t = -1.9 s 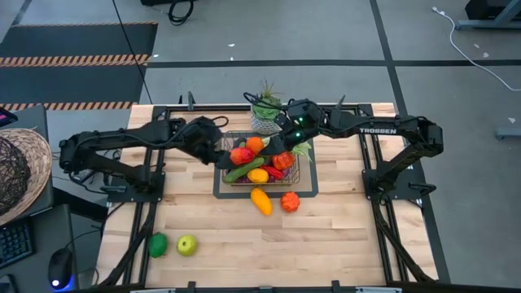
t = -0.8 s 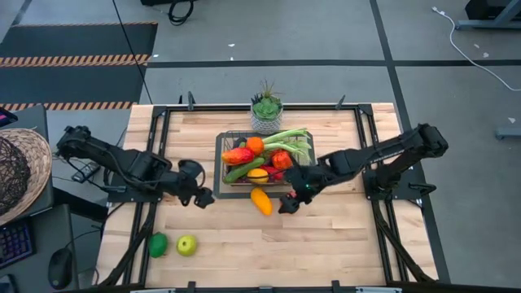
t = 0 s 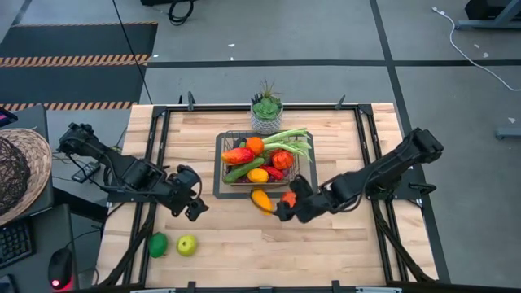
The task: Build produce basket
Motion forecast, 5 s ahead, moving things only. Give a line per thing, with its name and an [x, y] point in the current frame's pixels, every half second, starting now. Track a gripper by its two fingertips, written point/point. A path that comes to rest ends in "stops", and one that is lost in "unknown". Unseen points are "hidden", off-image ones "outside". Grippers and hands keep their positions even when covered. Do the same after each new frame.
small orange pumpkin: [290, 202] [290, 202] [290, 202] [290, 202] [292, 207] [297, 217] [303, 228] [306, 232] stops
robot's right gripper: [275, 213]/[290, 211] [284, 218]/[301, 214] [287, 203]/[306, 199] [284, 199]/[303, 196] [283, 200]/[300, 198] [286, 213]/[300, 210] [290, 220]/[302, 216] [302, 224]/[313, 221] [318, 238]/[330, 236] [321, 241]/[335, 238] [318, 242]/[335, 235]

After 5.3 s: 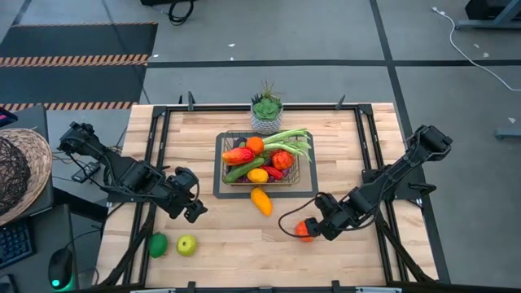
small orange pumpkin: [304, 232] [304, 232] [298, 231] hidden [287, 222] [276, 208] [273, 164] [269, 153] stops
robot's right gripper: [309, 232]/[327, 227] [299, 236]/[317, 231] [291, 243]/[308, 236] [287, 232]/[303, 226] [285, 226]/[300, 222] [268, 211]/[281, 210] [265, 164]/[277, 168] [263, 152]/[275, 157] [260, 155]/[271, 158] [259, 150]/[264, 154] [262, 135]/[263, 138]

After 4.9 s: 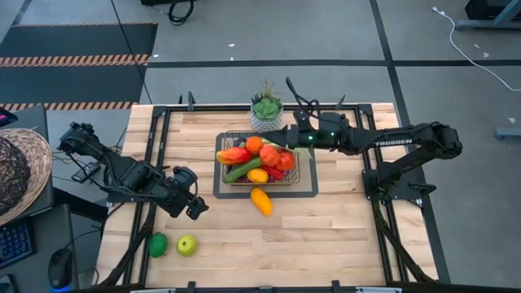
robot's right gripper: [262, 133]/[264, 136] [263, 141]/[262, 142] [261, 151]/[266, 143] [262, 191]/[270, 172] [255, 209]/[271, 197] [258, 215]/[275, 204] [255, 208]/[273, 198] [254, 207]/[270, 197] [254, 215]/[269, 205] [261, 211]/[277, 203] [260, 215]/[276, 206]

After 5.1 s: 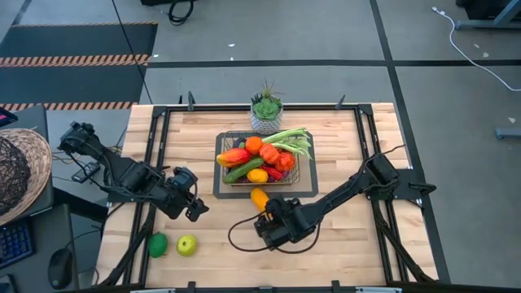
yellow mango: [261, 201] [260, 201] [258, 200] [253, 199] [255, 189] [265, 173] hidden [279, 175] [280, 174] hidden [279, 173]
robot's left gripper: [195, 198]/[209, 209] [193, 202]/[206, 214] [193, 203]/[206, 214] [193, 203]/[206, 214] [193, 202]/[206, 213] [194, 200]/[207, 212] [194, 200]/[207, 212] [195, 199]/[208, 211] [192, 200]/[205, 213] [174, 219]/[188, 232] [176, 233]/[188, 251]
robot's right gripper: [260, 215]/[275, 207] [255, 211]/[269, 202] [257, 208]/[267, 202] [252, 227]/[260, 221] [269, 186]/[279, 180] [274, 179]/[279, 169] [273, 171]/[274, 160] [277, 174]/[280, 160] [273, 180]/[278, 159] [251, 191]/[262, 171] [245, 210]/[261, 193]

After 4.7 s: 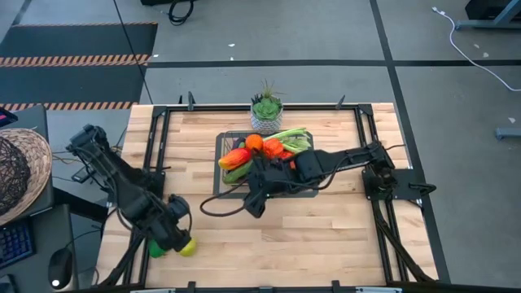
light green apple: [187, 245] [187, 245] [190, 244] hidden [212, 203] [233, 160] [234, 134] [235, 134] [234, 135] [234, 138] [234, 140]
robot's left gripper: [172, 222]/[186, 238] [175, 236]/[187, 254] [181, 239]/[195, 256] [185, 238]/[198, 253] [207, 207]/[219, 220] [234, 154]/[243, 166] [229, 130]/[243, 138] [229, 131]/[243, 139] [228, 131]/[242, 139] [228, 130]/[242, 143] [210, 141]/[224, 154]
robot's right gripper: [245, 199]/[258, 179] [247, 217]/[264, 200] [252, 224]/[266, 204] [260, 224]/[274, 203] [271, 214]/[288, 196] [263, 206]/[282, 193] [263, 185]/[279, 169] [261, 171]/[278, 156] [252, 171]/[272, 161] [247, 173]/[267, 166] [247, 173]/[267, 166]

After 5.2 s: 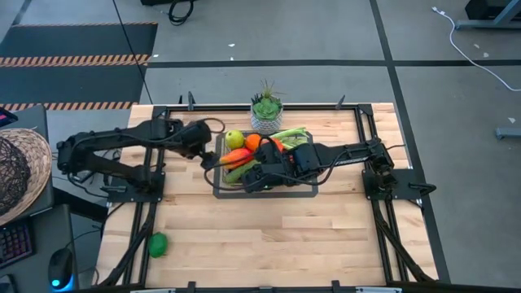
dark green lime: [157, 245] [157, 245] [157, 245] [157, 245] [157, 245] [157, 245] [157, 245] [157, 245] [169, 238] [205, 208] [241, 178]
robot's left gripper: [201, 148]/[216, 160] [175, 178]/[195, 187] [158, 208]/[181, 214] [150, 223]/[170, 235] [152, 234]/[170, 248] [146, 237]/[163, 250] [149, 236]/[166, 250] [151, 240]/[167, 253] [164, 235]/[173, 246] [202, 202]/[210, 215] [244, 167]/[250, 182]
robot's right gripper: [247, 175]/[267, 167] [248, 183]/[266, 169] [250, 185]/[264, 167] [249, 185]/[264, 167] [250, 187]/[264, 169] [250, 187]/[264, 169] [250, 186]/[264, 168] [249, 185]/[264, 168] [248, 182]/[263, 165] [265, 171]/[282, 155] [272, 150]/[292, 139]

